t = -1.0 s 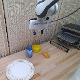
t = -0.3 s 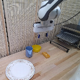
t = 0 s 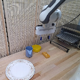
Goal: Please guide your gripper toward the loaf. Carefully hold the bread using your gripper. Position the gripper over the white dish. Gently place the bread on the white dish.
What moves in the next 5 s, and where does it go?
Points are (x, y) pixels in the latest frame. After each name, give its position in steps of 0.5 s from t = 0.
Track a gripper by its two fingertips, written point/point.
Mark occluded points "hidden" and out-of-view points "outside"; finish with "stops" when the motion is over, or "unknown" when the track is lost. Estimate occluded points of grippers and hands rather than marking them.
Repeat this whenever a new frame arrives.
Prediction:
golden bread loaf: (46, 55) (46, 55) (46, 55) (46, 55) (46, 54) (46, 53) (47, 50) (48, 40) (45, 35) (39, 36) (30, 44)
gripper: (49, 38)/(42, 39) (51, 44)/(45, 45) (53, 50)/(46, 51) (52, 53)/(46, 55) (51, 54)/(45, 56) (50, 55)/(47, 56) (50, 50)/(47, 51) (51, 40)/(47, 41) (48, 35)/(44, 36) (42, 36)/(37, 38) (34, 42)/(29, 44)

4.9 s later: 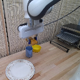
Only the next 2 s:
golden bread loaf: (32, 41) (23, 53) (21, 61) (21, 66) (21, 68)
gripper: (36, 40)/(31, 42) (27, 51)/(21, 53) (24, 61)/(18, 63) (24, 65)/(19, 68) (24, 68)/(19, 71)

